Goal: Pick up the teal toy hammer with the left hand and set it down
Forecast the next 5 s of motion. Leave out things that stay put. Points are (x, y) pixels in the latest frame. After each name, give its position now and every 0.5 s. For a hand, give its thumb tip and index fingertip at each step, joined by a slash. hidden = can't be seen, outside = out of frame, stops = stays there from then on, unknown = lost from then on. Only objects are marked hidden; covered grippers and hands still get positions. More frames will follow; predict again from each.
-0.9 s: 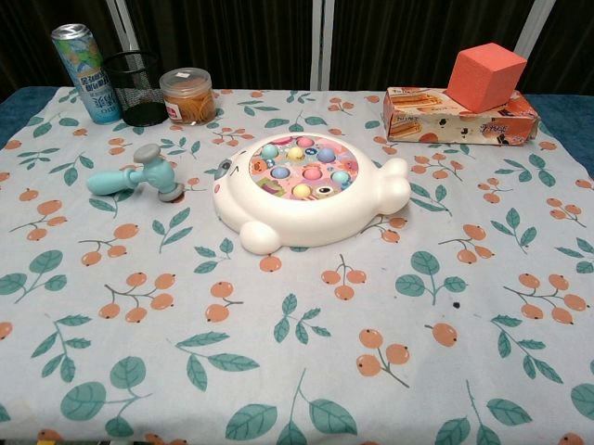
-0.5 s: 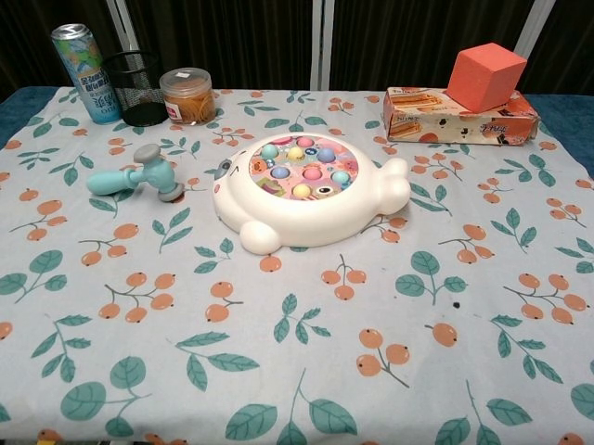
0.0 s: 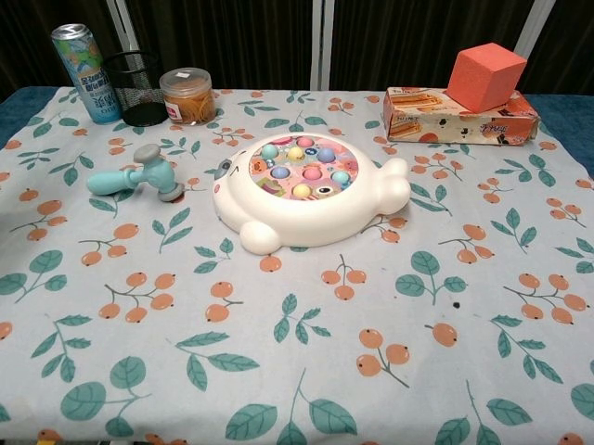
teal toy hammer: (139, 176) (139, 176) (139, 176) (139, 176) (137, 175) (137, 164) (185, 101) (227, 116) (235, 122) (237, 123) (201, 119)
left robot hand: outside (124, 179)/(142, 154) (132, 187)/(144, 153) (138, 187)/(144, 157) (139, 184)/(140, 166) (140, 172)/(139, 157) (188, 110)/(184, 93) (231, 124)/(231, 107) (240, 131)/(240, 114) (242, 132)/(241, 115) (207, 130)/(205, 112)

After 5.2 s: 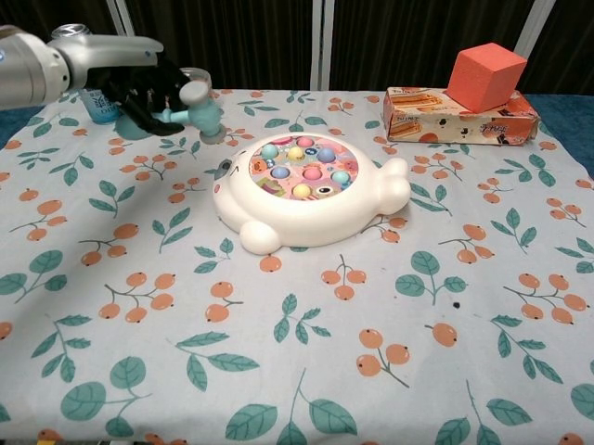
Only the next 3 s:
teal toy hammer: (176, 116) (147, 166) (146, 171) (144, 172) (139, 181) (135, 185) (135, 184)
left robot hand: (184, 128)/(181, 110) (154, 177)/(149, 161) (146, 184)/(152, 179) (141, 189)/(153, 173) (136, 195)/(153, 162) (108, 172)/(133, 131) (72, 142)/(100, 85)

